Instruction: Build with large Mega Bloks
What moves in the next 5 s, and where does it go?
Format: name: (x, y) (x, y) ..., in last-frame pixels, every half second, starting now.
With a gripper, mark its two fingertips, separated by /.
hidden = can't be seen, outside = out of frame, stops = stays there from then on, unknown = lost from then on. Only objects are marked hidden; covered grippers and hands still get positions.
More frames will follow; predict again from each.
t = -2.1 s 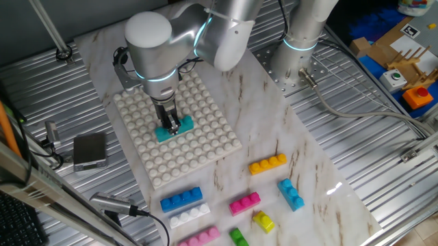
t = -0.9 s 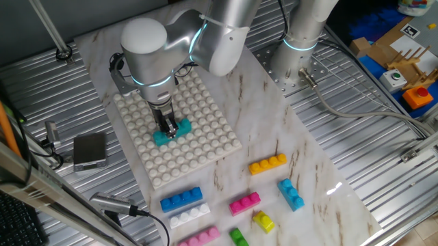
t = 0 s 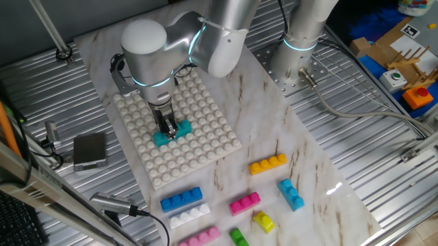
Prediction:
gripper: (170, 137)/(166, 131) (170, 138)/(166, 132) (170, 138)/(166, 132) (171, 138)/(165, 130) (172, 131)/(166, 123) (169, 129)/(168, 127) (167, 130)/(167, 130) (169, 129)/(169, 129) (175, 125)/(175, 125) stops

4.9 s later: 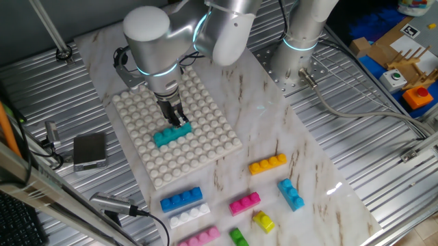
gripper: (177, 127)/(177, 127) (178, 127)/(178, 127) (176, 124)/(176, 124) (175, 128)/(175, 128) (177, 127)/(177, 127) (177, 128)/(177, 128) (174, 126)/(174, 126) (174, 125)/(174, 125) (173, 126)/(173, 126) (173, 126)/(173, 126) (174, 143)/(174, 143)

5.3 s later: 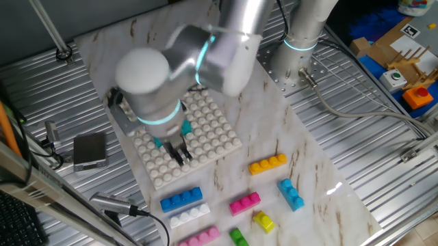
gripper: (178, 154)/(178, 154) (185, 170)/(185, 170) (185, 167)/(185, 167) (184, 167)/(184, 167) (183, 173)/(183, 173) (179, 193)/(179, 193) (180, 200)/(179, 197) (183, 203)/(176, 191) (185, 207)/(173, 186) (183, 208)/(173, 188) (183, 205)/(176, 192)

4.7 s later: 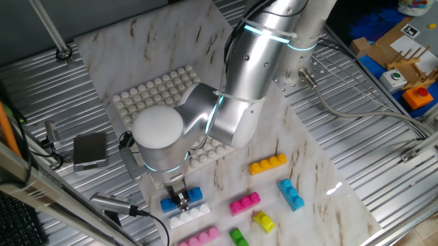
dark blue four-stud block: (181, 200) (181, 198) (182, 195) (185, 183) (189, 168) (190, 165) (190, 165) (184, 157) (177, 145) (172, 133) (172, 132)
gripper: (184, 207)/(174, 190) (182, 204)/(177, 194) (183, 202)/(179, 195) (186, 187)/(181, 180) (190, 171)/(185, 164) (190, 169)/(185, 163) (190, 170)/(185, 163) (188, 167)/(183, 160) (176, 146)/(171, 140) (173, 136)/(168, 129) (174, 135)/(169, 129)

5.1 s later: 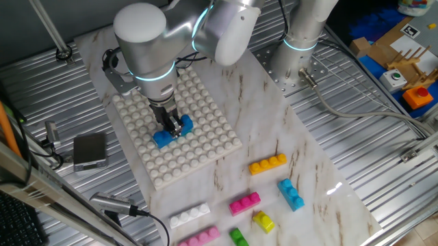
dark blue four-stud block: (172, 132) (173, 131) (171, 125) (171, 123) (171, 124) (172, 125) stops
gripper: (174, 136)/(169, 130) (173, 135)/(169, 128) (170, 126)/(166, 120) (171, 126)/(168, 120) (171, 128)/(167, 122) (171, 129)/(167, 122) (172, 130)/(168, 124) stops

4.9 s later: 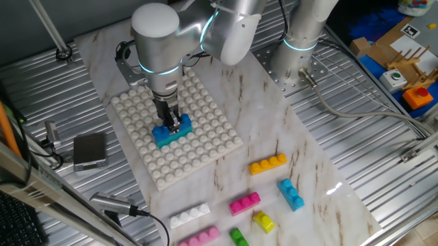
gripper: (172, 132)/(168, 126) (172, 132)/(168, 126) (172, 132)/(168, 126) (173, 134)/(167, 126) (174, 131)/(168, 123) (174, 127)/(168, 118) (167, 124)/(166, 123) (166, 124)/(166, 124) (167, 125)/(167, 125) (168, 125)/(168, 125) (171, 119)/(171, 119)

